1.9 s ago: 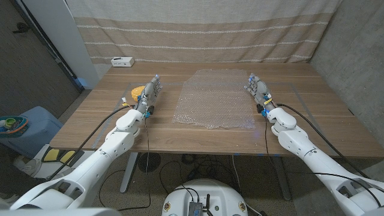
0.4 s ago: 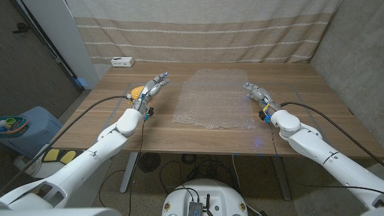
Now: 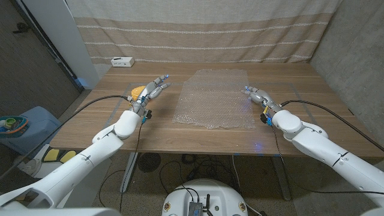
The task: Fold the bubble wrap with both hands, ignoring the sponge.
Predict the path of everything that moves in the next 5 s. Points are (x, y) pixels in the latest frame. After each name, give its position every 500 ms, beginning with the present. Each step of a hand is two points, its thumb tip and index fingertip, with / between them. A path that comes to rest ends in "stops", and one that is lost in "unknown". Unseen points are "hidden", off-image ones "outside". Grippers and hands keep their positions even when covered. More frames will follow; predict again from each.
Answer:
left robot hand: (170, 84)/(167, 76) (172, 88)/(169, 78) (173, 92)/(170, 82) (175, 97)/(172, 84) (176, 101)/(175, 88) (177, 107)/(178, 91) (179, 111)/(182, 94) (180, 113)/(183, 95) (181, 115)/(184, 97) (183, 119)/(187, 99) (182, 122)/(188, 100)
right robot hand: (244, 93)/(245, 88) (244, 97)/(246, 91) (243, 103)/(246, 96) (243, 109)/(246, 101) (242, 116)/(246, 106) (243, 121)/(247, 110) (243, 126)/(247, 113) (242, 125)/(245, 115) (241, 122)/(243, 115) (240, 117)/(242, 112) (243, 112)/(244, 108)

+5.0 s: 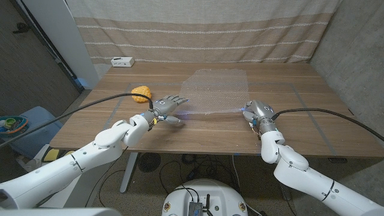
clear bubble wrap sheet: (215, 92) (215, 91) (215, 91) (216, 93) (217, 95) (217, 97) (214, 101) (212, 102) (211, 100) (212, 96) (212, 94)
left robot hand: (182, 122)/(188, 100) (179, 115)/(184, 106) (178, 107)/(182, 103) (178, 103)/(181, 102) (178, 103)/(181, 101) (176, 103)/(179, 101) (173, 100)/(176, 99) (173, 95)/(176, 94) (174, 87)/(177, 85) (176, 80)/(180, 78) (178, 78)/(181, 76)
right robot hand: (243, 112)/(244, 108) (242, 106)/(245, 103) (245, 106)/(246, 103) (248, 107)/(249, 104) (252, 109)/(253, 105) (254, 108)/(256, 104) (253, 103)/(254, 100) (250, 97)/(250, 94) (248, 89)/(248, 86) (247, 82)/(246, 79) (244, 80)/(244, 77)

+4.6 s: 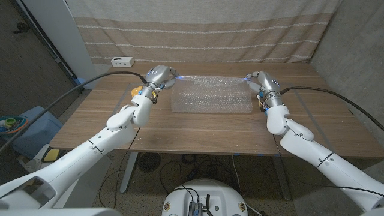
left robot hand: (176, 79)/(180, 77) (178, 78)/(181, 76) (180, 77)/(182, 75) (181, 76)/(183, 73) (178, 74)/(179, 66) (183, 77)/(185, 73) (189, 82)/(188, 80) (193, 85)/(191, 83) (195, 92)/(193, 91) (194, 97)/(192, 99) (194, 101)/(192, 105)
right robot hand: (247, 81)/(246, 77) (244, 80)/(244, 77) (241, 79)/(242, 76) (240, 79)/(240, 75) (242, 77)/(243, 71) (240, 80)/(240, 76) (235, 85)/(236, 82) (227, 89)/(230, 87) (223, 95)/(227, 92) (222, 101)/(226, 101) (222, 104)/(225, 107)

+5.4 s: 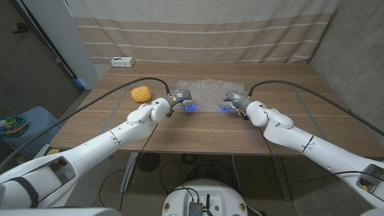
left robot hand: (194, 101)/(193, 105) (194, 97)/(193, 100) (195, 93)/(194, 88) (195, 92)/(195, 83) (198, 93)/(198, 84) (199, 94)/(198, 86) (200, 94)/(198, 87) (200, 95)/(198, 88) (200, 96)/(198, 88) (200, 95)/(198, 88) (199, 92)/(197, 88)
right robot hand: (221, 104)/(225, 106) (220, 95)/(223, 95) (225, 93)/(226, 86) (229, 100)/(230, 88) (231, 107)/(231, 92) (232, 113)/(231, 96) (231, 111)/(231, 96) (229, 107)/(228, 95) (226, 101)/(224, 92) (220, 99)/(216, 89) (213, 99)/(206, 86)

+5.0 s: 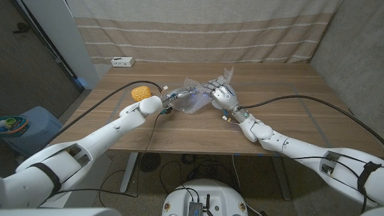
clear bubble wrap sheet: (204, 94) (199, 95) (196, 96) (191, 99) (188, 101) (186, 103) (183, 104) stops
left robot hand: (199, 92)/(197, 88) (198, 93)/(195, 89) (194, 96)/(194, 86) (186, 90)/(184, 78) (181, 85)/(178, 72) (176, 80)/(173, 66) (172, 76)/(169, 60) (173, 77)/(172, 68) (174, 78)/(176, 76) (175, 81)/(177, 84) (175, 89)/(175, 93)
right robot hand: (213, 99)/(206, 86) (207, 101)/(199, 87) (201, 101)/(192, 88) (195, 104)/(182, 91) (188, 103)/(177, 85) (181, 100)/(174, 78) (175, 97)/(171, 70) (182, 91)/(178, 73) (190, 86)/(185, 77) (194, 86)/(189, 83) (190, 97)/(190, 95)

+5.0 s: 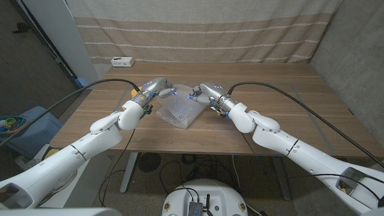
left robot hand: (175, 89)/(175, 93) (180, 100)/(178, 104) (180, 106)/(178, 112) (178, 100)/(177, 106) (177, 95)/(175, 100) (170, 99)/(171, 101) (169, 104)/(170, 106) (172, 108)/(172, 110) (174, 106)/(174, 109) (177, 95)/(178, 97) (175, 84)/(177, 82)
right robot hand: (190, 97)/(190, 95) (194, 109)/(189, 107) (191, 115)/(189, 112) (191, 111)/(188, 108) (190, 106)/(187, 103) (188, 111)/(184, 108) (187, 119)/(183, 114) (186, 123)/(182, 119) (190, 121)/(185, 116) (194, 105)/(190, 101) (204, 93)/(200, 88)

